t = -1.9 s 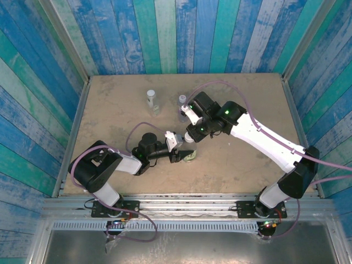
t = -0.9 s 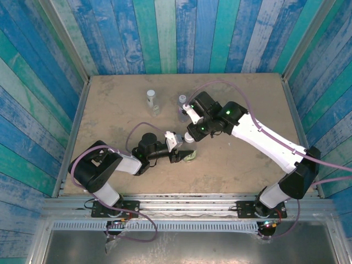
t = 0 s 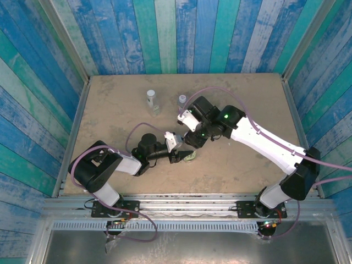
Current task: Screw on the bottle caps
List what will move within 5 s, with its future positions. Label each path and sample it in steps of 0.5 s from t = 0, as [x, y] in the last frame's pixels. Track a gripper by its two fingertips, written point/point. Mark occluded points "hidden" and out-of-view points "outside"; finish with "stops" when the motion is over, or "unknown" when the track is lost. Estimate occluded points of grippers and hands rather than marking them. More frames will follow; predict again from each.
robot's right gripper: [186, 142]/[193, 133] [187, 140]/[191, 134] [186, 139]/[192, 135] [185, 140]/[194, 134] [184, 141]/[193, 131] [184, 141]/[190, 131] [185, 140]/[189, 134] [188, 144]/[188, 137] [190, 146]/[188, 139] [190, 150]/[188, 142] [190, 144]/[189, 135]

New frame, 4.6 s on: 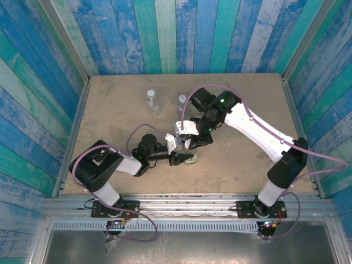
robot's right gripper: [190, 149]/[187, 141] [190, 144]/[188, 136] [190, 143]/[189, 135] [190, 143]/[189, 135] [191, 143]/[191, 134] [189, 144]/[191, 130] [187, 143]/[189, 127] [190, 134]/[197, 128] [191, 137]/[196, 133] [191, 137]/[194, 135] [194, 139]/[196, 138]

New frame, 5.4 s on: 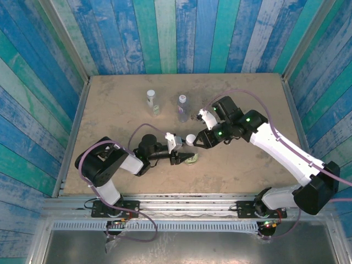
clear bottle with green label: [191, 151] [191, 151] [191, 151] [191, 151] [191, 151] [189, 150] [184, 141] [183, 142] [182, 142] [180, 141] [173, 128]
wide white bottle cap: [191, 139] [191, 139] [191, 139] [191, 139] [191, 140] [190, 139] [188, 133] [188, 133] [187, 134] [186, 134] [183, 120]
robot's left gripper: [191, 144]/[194, 154] [191, 144]/[194, 154] [191, 144]/[194, 154] [191, 144]/[194, 154] [191, 144]/[194, 155] [189, 144]/[193, 154] [185, 135]/[189, 147] [183, 136]/[187, 148] [183, 136]/[187, 149] [183, 135]/[186, 147] [175, 121]/[182, 131]
robot's right gripper: [194, 144]/[200, 140] [192, 136]/[196, 134] [194, 141]/[197, 140] [192, 137]/[197, 134] [195, 141]/[197, 140] [196, 149]/[203, 139] [200, 142]/[199, 123] [190, 141]/[186, 127] [188, 142]/[184, 131] [187, 139]/[185, 130] [180, 122]/[186, 116]

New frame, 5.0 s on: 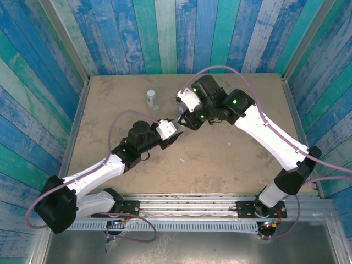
wide white bottle cap: [183, 120] [183, 119] [182, 131] [182, 131] [182, 131] [182, 130] [180, 128] [179, 124] [182, 130] stops
robot's left gripper: [175, 121]/[182, 131] [174, 118]/[181, 129] [172, 124]/[176, 136] [171, 124]/[175, 137] [171, 124]/[175, 136] [171, 124]/[175, 136] [169, 121]/[174, 133] [169, 118]/[174, 129] [172, 123]/[177, 135] stops
robot's right gripper: [180, 122]/[186, 116] [186, 132]/[193, 117] [187, 137]/[187, 119] [183, 138]/[181, 123] [182, 138]/[180, 127] [181, 137]/[180, 125] [179, 133]/[180, 124] [179, 137]/[186, 127] [187, 139]/[187, 122] [183, 138]/[182, 125] [182, 138]/[181, 127]

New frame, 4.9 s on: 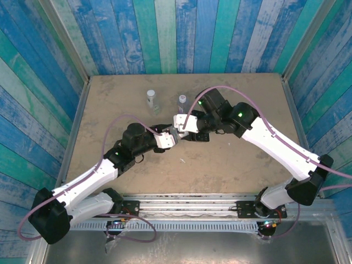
clear bottle with green label: [172, 133] [172, 133] [172, 131] [173, 128] [174, 130] [174, 133] [178, 134] [181, 136] [194, 131] [205, 114] [207, 109]
wide white bottle cap: [183, 132] [183, 131] [183, 130] [183, 126] [183, 127] [184, 128] [184, 127] [185, 127] [196, 121] [206, 104] [209, 98]
robot's left gripper: [173, 126]/[177, 138] [173, 126]/[178, 138] [173, 126]/[178, 138] [175, 121]/[180, 132] [175, 121]/[180, 133] [179, 126]/[184, 138] [183, 127]/[187, 139] [184, 126]/[188, 140] [179, 120]/[188, 139] [175, 124]/[187, 139] [174, 126]/[186, 140]
robot's right gripper: [182, 139]/[181, 126] [182, 138]/[181, 127] [181, 135]/[181, 126] [182, 128]/[187, 122] [182, 127]/[189, 124] [187, 126]/[196, 112] [183, 135]/[188, 119] [182, 132]/[185, 123] [190, 129]/[195, 121] [203, 105]/[210, 101] [205, 102]/[213, 98]

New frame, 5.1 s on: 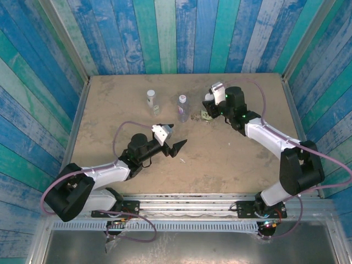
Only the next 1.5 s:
robot's left gripper: [174, 126]/[186, 140] [171, 126]/[184, 139] [137, 115]/[155, 124] [117, 122]/[136, 125]
robot's right gripper: [204, 103]/[213, 97] [206, 98]/[223, 89] [233, 112]/[253, 109] [239, 121]/[258, 120]

